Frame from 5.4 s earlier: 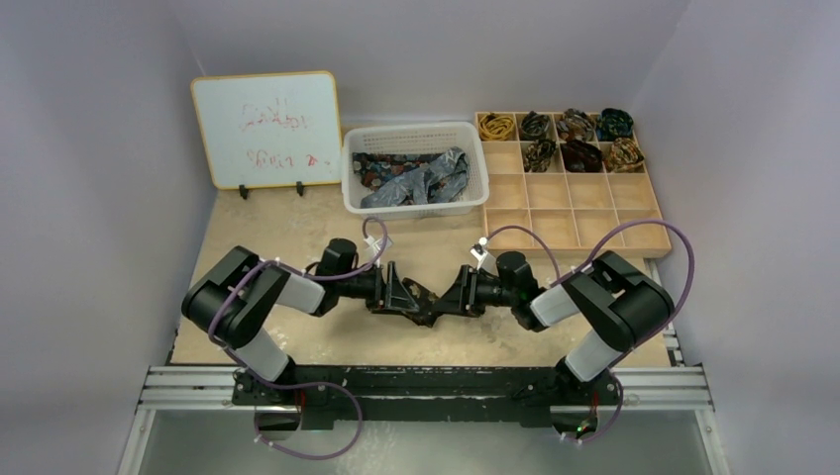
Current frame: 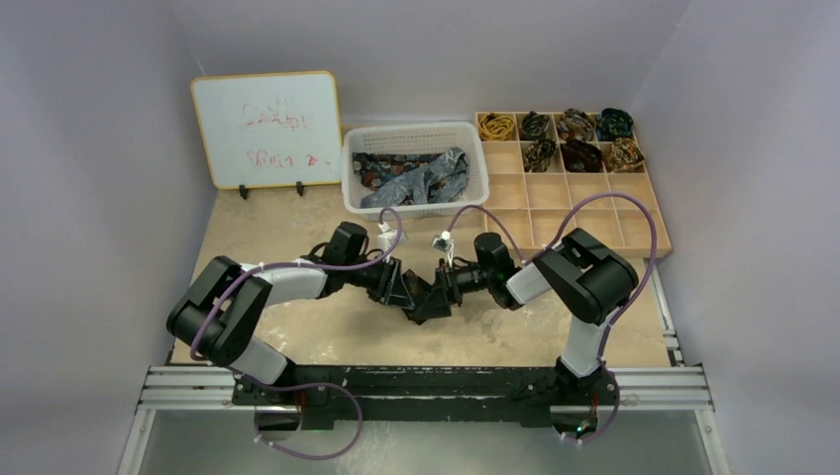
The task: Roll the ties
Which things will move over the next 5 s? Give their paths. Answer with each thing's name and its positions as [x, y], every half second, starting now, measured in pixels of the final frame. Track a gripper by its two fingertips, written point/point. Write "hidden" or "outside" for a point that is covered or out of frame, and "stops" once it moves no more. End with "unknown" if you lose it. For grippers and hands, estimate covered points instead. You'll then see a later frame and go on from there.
robot's left gripper: [410, 302]/[415, 305] [410, 302]/[415, 304] [412, 301]/[417, 303] [408, 296]/[418, 300] [405, 294]/[418, 297] [397, 292]/[418, 290] [382, 293]/[408, 287] [385, 312]/[402, 303] [397, 306]/[401, 302] stops
robot's right gripper: [416, 315]/[420, 304] [418, 316]/[421, 310] [417, 312]/[419, 309] [418, 311]/[419, 310] [416, 307]/[420, 305] [410, 301]/[417, 298] [408, 296]/[418, 293] [406, 292]/[417, 286] [407, 296]/[415, 292] [405, 303]/[411, 302] [401, 305]/[407, 305]

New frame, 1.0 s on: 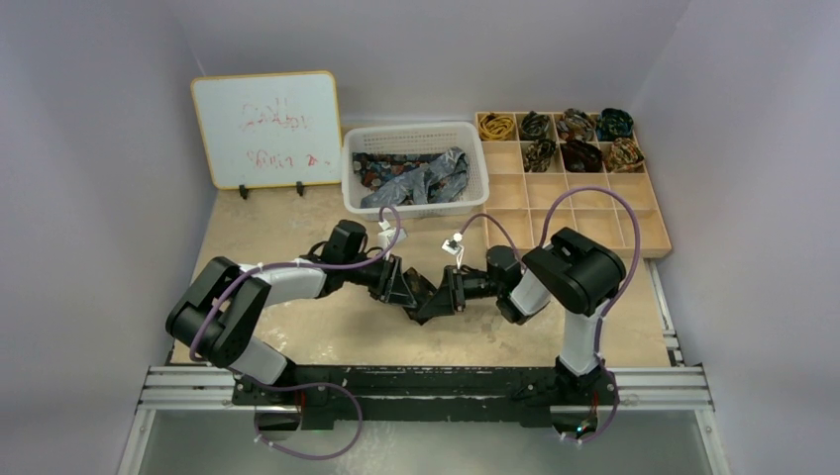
dark patterned rolled tie: [420, 295] [418, 295] [416, 295] [414, 295] [413, 295] [411, 295] [409, 295] [407, 295] stops
robot's left gripper: [413, 301]/[417, 303] [408, 295]/[418, 300] [404, 295]/[418, 298] [396, 291]/[418, 289] [381, 293]/[407, 287] [387, 312]/[401, 304] [397, 306]/[401, 302] [399, 306]/[400, 304] [400, 302]/[401, 300] [397, 301]/[398, 300] [392, 304]/[399, 296]
robot's right gripper: [417, 312]/[419, 310] [418, 310]/[419, 309] [415, 307]/[420, 304] [410, 300]/[417, 297] [408, 296]/[419, 292] [405, 291]/[417, 286] [407, 297]/[415, 293] [405, 303]/[410, 302] stops

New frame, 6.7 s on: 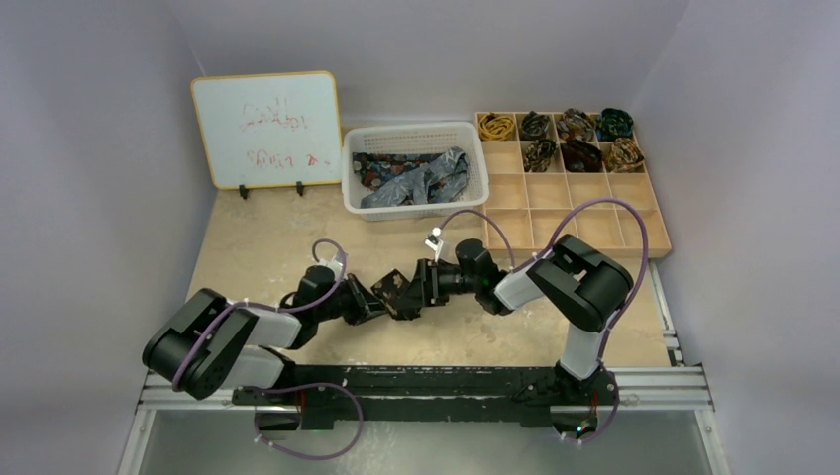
dark patterned rolled tie: [395, 294] [392, 294] [389, 294] [390, 294] [392, 289] [400, 275] [428, 252] [485, 204] [506, 180] [507, 163] [503, 161]
robot's left gripper: [390, 307]/[391, 306] [392, 304]/[393, 303] [389, 305]/[389, 304] [381, 309]/[382, 308] [372, 310]/[373, 309] [370, 303]/[371, 302] [371, 292]/[372, 291] [373, 285]/[375, 284] [372, 287]/[374, 287] [367, 284]/[369, 283] [364, 284]/[366, 283]
robot's right gripper: [395, 305]/[406, 304] [389, 307]/[398, 308] [386, 304]/[397, 305] [389, 303]/[400, 304] [394, 298]/[400, 299] [401, 285]/[405, 285] [420, 267]/[425, 267] [480, 207]/[486, 209] [501, 192]/[507, 195] [501, 161]/[507, 165] [504, 156]/[509, 160]

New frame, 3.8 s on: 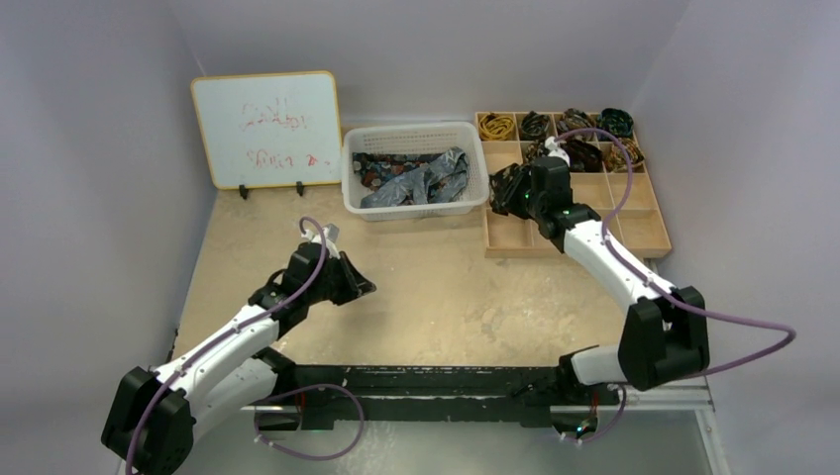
dark patterned rolled tie: [505, 188] [508, 164] [505, 161] stops
white plastic basket: [415, 169] [415, 169] [415, 169] [415, 169] [415, 169] [413, 169] [411, 169] [407, 170] [400, 171] stops
robot's right gripper: [498, 196]/[505, 199] [503, 171]/[509, 174] [502, 155]/[508, 159] [499, 148]/[505, 152] [494, 157]/[500, 162] [497, 159]/[503, 163] [494, 162]/[501, 166] [489, 161]/[504, 169] [484, 162]/[509, 171] [480, 156]/[508, 166] [483, 152]/[513, 166]

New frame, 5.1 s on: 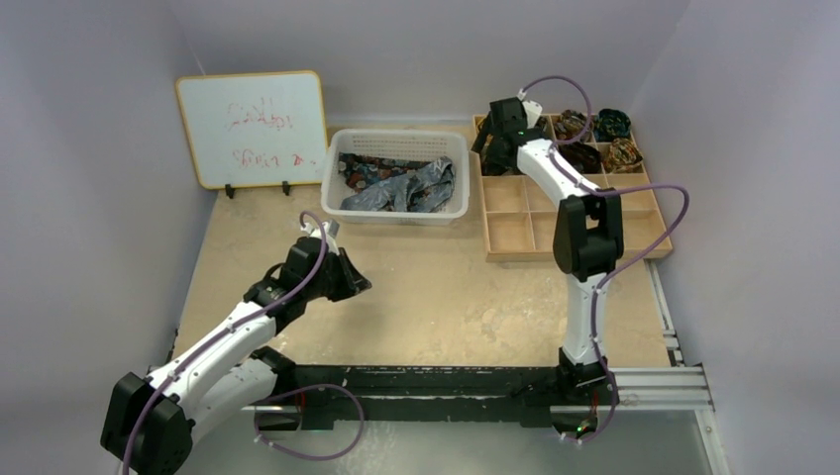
robot's left gripper: [368, 284]/[370, 283] [368, 284]/[370, 284] [368, 283]/[370, 283] [368, 283]/[370, 283] [368, 284]/[370, 283] [368, 284]/[370, 284] [368, 284]/[370, 283] [366, 279]/[369, 278] [344, 266]/[368, 261] [340, 267]/[375, 262] [341, 258]/[377, 251]
robot's right gripper: [483, 150]/[514, 164] [490, 150]/[517, 168] [489, 147]/[514, 166] [492, 154]/[511, 168] [496, 154]/[511, 163] [493, 158]/[509, 165] [489, 130]/[517, 142] [493, 129]/[513, 138] [491, 140]/[521, 151] [474, 206]/[501, 210] [460, 193]/[494, 190]

